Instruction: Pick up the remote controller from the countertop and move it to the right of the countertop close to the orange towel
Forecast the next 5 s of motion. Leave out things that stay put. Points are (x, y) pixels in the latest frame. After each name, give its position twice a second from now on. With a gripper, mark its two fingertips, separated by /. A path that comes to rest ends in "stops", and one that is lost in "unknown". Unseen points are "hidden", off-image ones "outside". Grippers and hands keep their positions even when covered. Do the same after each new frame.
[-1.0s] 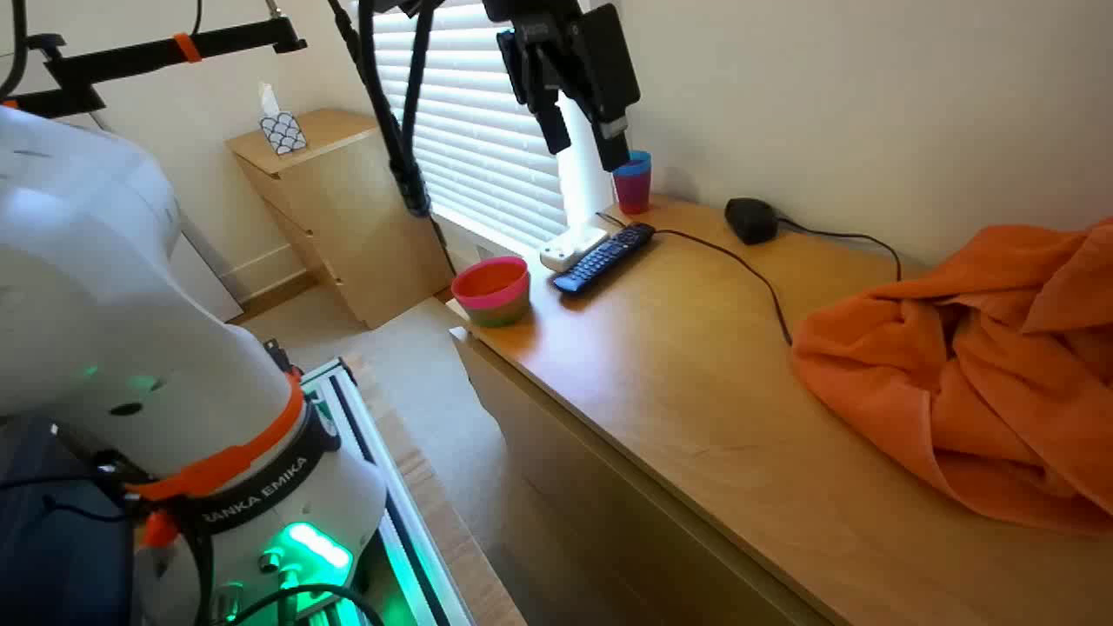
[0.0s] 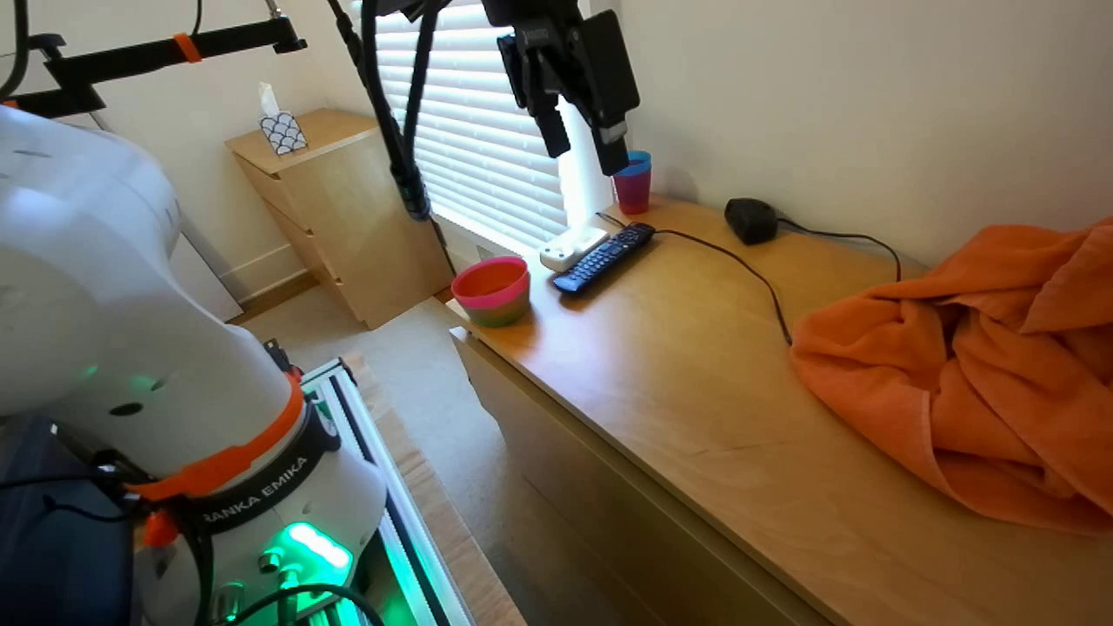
gripper: (617, 171)/(564, 157) (619, 168)/(565, 155) (647, 161)/(583, 151) (644, 188)/(587, 174) (663, 178)/(609, 164) (661, 203)/(615, 191) (646, 216)/(602, 204) (652, 227)/(609, 215) (657, 238)/(614, 226) (650, 246)/(623, 239) (640, 237)/(615, 231)

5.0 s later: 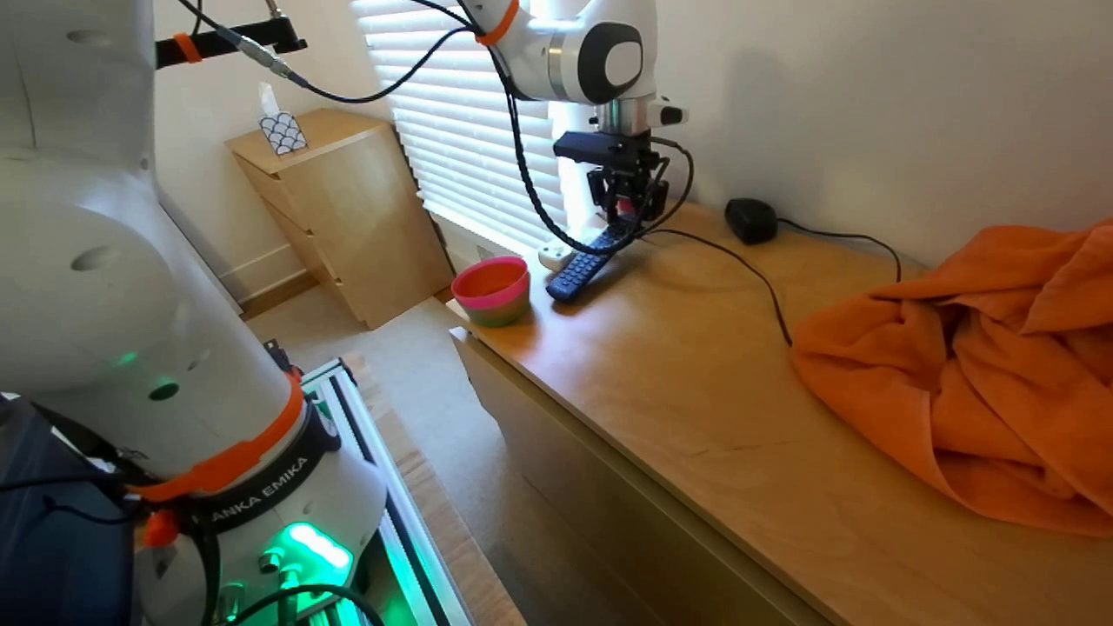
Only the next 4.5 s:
black remote control: (591, 259) (636, 259) (701, 282) (765, 306) (830, 330) (881, 356) (876, 388) (872, 419) (869, 438) (869, 438)
gripper: (640, 237)/(615, 231) (684, 221)/(657, 210) (755, 243)/(726, 229) (778, 251)/(748, 238) (815, 293)/(771, 287) (936, 278)/(868, 288) (964, 274)/(869, 294) (859, 247)/(779, 250) (715, 229)/(655, 217) (740, 220)/(675, 214)

